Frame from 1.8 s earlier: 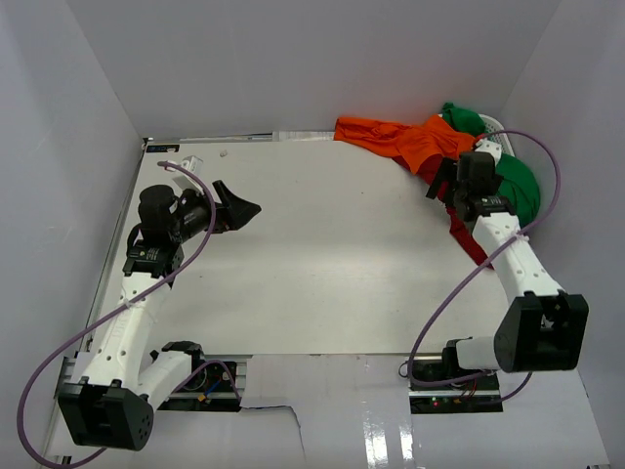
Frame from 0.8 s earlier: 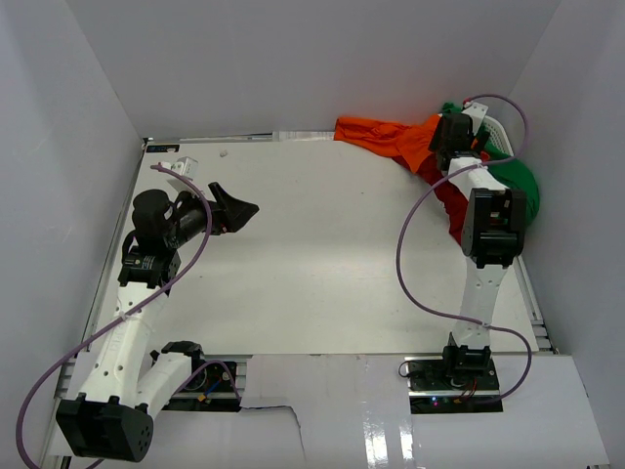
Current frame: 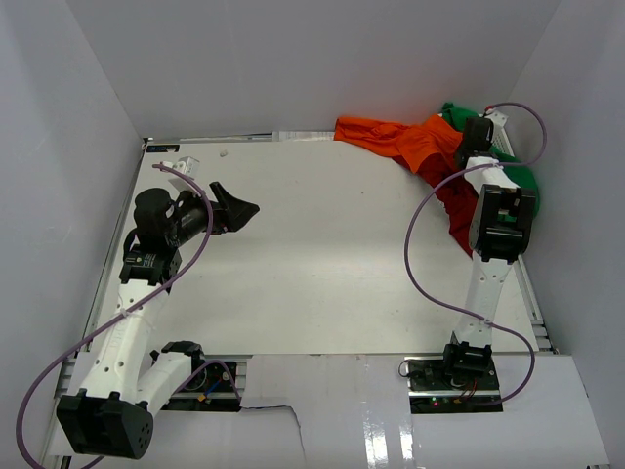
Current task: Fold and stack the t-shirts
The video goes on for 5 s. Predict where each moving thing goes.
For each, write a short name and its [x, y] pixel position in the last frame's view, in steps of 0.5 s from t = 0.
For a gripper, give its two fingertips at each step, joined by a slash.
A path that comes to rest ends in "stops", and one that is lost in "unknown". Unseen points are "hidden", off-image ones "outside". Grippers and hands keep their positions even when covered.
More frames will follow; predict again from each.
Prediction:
orange t-shirt: [413, 143] [396, 120] [340, 124] [282, 243] [256, 295] [256, 295] [281, 274] [305, 256] [318, 249] [314, 245] [307, 238]
robot's left gripper: [236, 207]/[258, 206] [234, 207]/[257, 206] [227, 208]/[251, 205] [217, 208]/[243, 203] [202, 215]/[229, 202] [202, 218]/[229, 204] [203, 219]/[230, 205] stops
robot's right gripper: [468, 156]/[468, 156] [458, 116]/[458, 116] [402, 91]/[405, 91] [340, 219]/[363, 214] [300, 293]/[320, 279] [301, 291]/[315, 283] [334, 252]/[334, 252] [328, 242]/[352, 235] [328, 298]/[349, 289] [325, 301]/[325, 301] [317, 223]/[340, 220]

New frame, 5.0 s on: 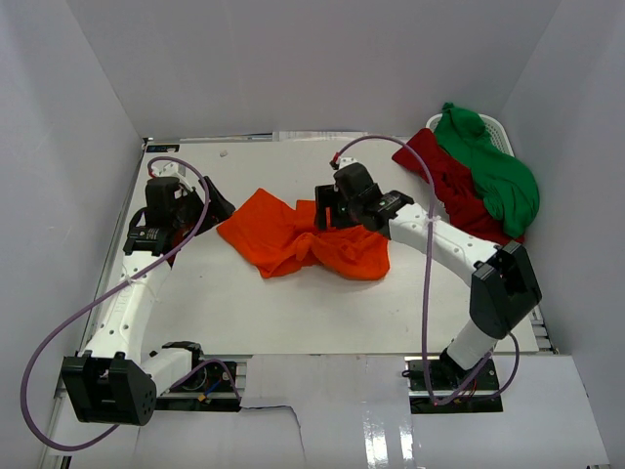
robot's right gripper: [314, 224]/[337, 220] [308, 284]/[330, 272] [330, 281]/[347, 270] [341, 266]/[341, 266] [351, 230]/[351, 230] [336, 246]/[361, 239] [340, 267]/[361, 259] [338, 258]/[357, 251] [346, 248]/[346, 248] [298, 197]/[308, 193] [318, 236]/[331, 228]

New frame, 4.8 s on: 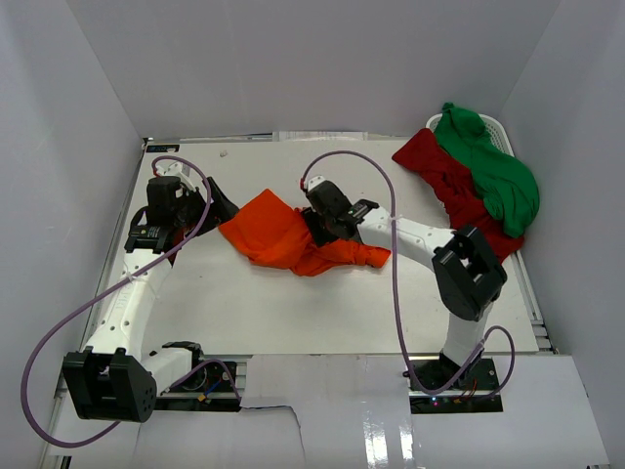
orange t-shirt: [297, 238] [296, 238] [296, 238] [296, 238] [299, 238] [309, 238] [329, 242] [344, 241] [350, 235] stops
robot's left gripper: [212, 221]/[238, 208] [212, 221]/[238, 208] [212, 221]/[238, 208] [212, 221]/[238, 208] [212, 221]/[238, 208] [222, 220]/[247, 209] [285, 241]/[308, 247] [286, 220]/[307, 238] [312, 227]/[323, 248] [324, 244]/[330, 266] [320, 255]/[323, 260]
robot's right gripper: [318, 237]/[334, 228] [318, 240]/[331, 232] [312, 242]/[323, 234] [323, 239]/[323, 239] [328, 214]/[328, 214] [382, 224]/[382, 224] [410, 219]/[410, 219] [413, 195]/[413, 195] [411, 187]/[411, 187] [413, 187]/[413, 187] [414, 182]/[414, 182]

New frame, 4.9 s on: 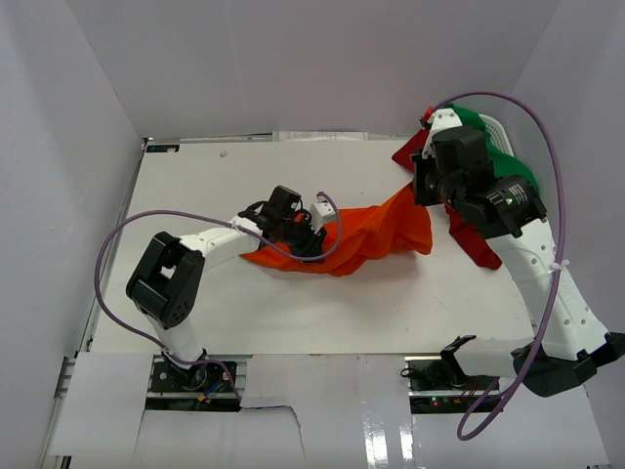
orange t-shirt: [350, 235] [366, 219] [356, 214] [343, 222] [358, 249] [338, 252] [347, 256] stops
robot's left gripper: [321, 255]/[324, 261] [318, 248]/[318, 248] [298, 198]/[298, 198] [307, 223]/[307, 223] [329, 242]/[329, 242] [280, 247]/[292, 230] [257, 211]/[280, 213] [262, 239]/[274, 249] [260, 248]/[276, 252] [263, 293]/[290, 293] [261, 287]/[282, 288]
robot's right gripper: [413, 185]/[413, 185] [419, 153]/[419, 153] [419, 152]/[419, 152] [436, 143]/[436, 143] [437, 147]/[437, 147] [426, 174]/[426, 174] [431, 179]/[431, 179] [429, 179]/[429, 179] [427, 180]/[427, 180] [427, 183]/[427, 183] [424, 187]/[424, 187]

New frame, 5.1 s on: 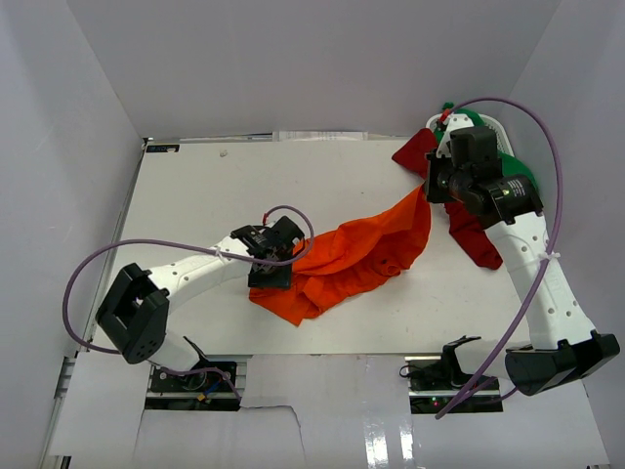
orange t-shirt: [345, 258] [345, 258] [344, 258] [343, 258] [343, 258] [343, 258] [343, 258] [345, 255] [347, 250] [347, 242] [335, 235]
robot's left gripper: [264, 287]/[284, 288] [278, 288]/[295, 290] [274, 280]/[291, 281] [269, 277]/[285, 276] [275, 280]/[283, 280] [270, 280]/[279, 279] [277, 279]/[277, 279] [280, 249]/[280, 249] [293, 233]/[293, 233] [269, 195]/[269, 195] [262, 199]/[262, 199]
robot's right gripper: [424, 187]/[424, 187] [424, 188]/[424, 188] [424, 188]/[424, 188] [422, 190]/[422, 190] [422, 189]/[422, 189] [421, 190]/[421, 190] [421, 191]/[421, 191] [421, 192]/[421, 192] [421, 183]/[421, 183] [445, 184]/[445, 184] [460, 185]/[460, 185]

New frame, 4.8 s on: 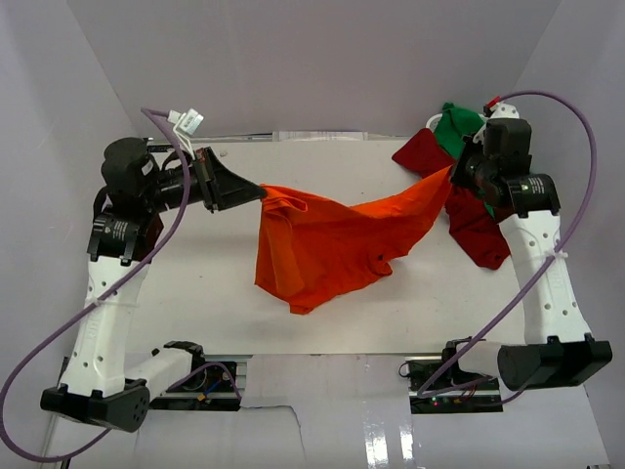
orange t-shirt: [340, 236] [327, 231] [313, 237] [314, 246] [318, 253] stops
robot's left gripper: [266, 189]/[266, 189] [249, 174]/[249, 174] [236, 180]/[236, 180] [244, 193]/[244, 193] [250, 250]/[250, 250] [253, 263]/[253, 263] [255, 266]/[255, 266] [257, 267]/[259, 268] [262, 268]/[262, 268] [262, 268]/[262, 268] [265, 234]/[265, 234]
robot's right gripper: [452, 170]/[452, 170] [465, 198]/[465, 198] [414, 183]/[414, 183] [389, 197]/[389, 197] [413, 202]/[413, 202] [415, 223]/[415, 223] [415, 224]/[415, 224] [416, 224]/[416, 224] [416, 223]/[416, 223] [417, 223]/[417, 223] [419, 202]/[419, 202]

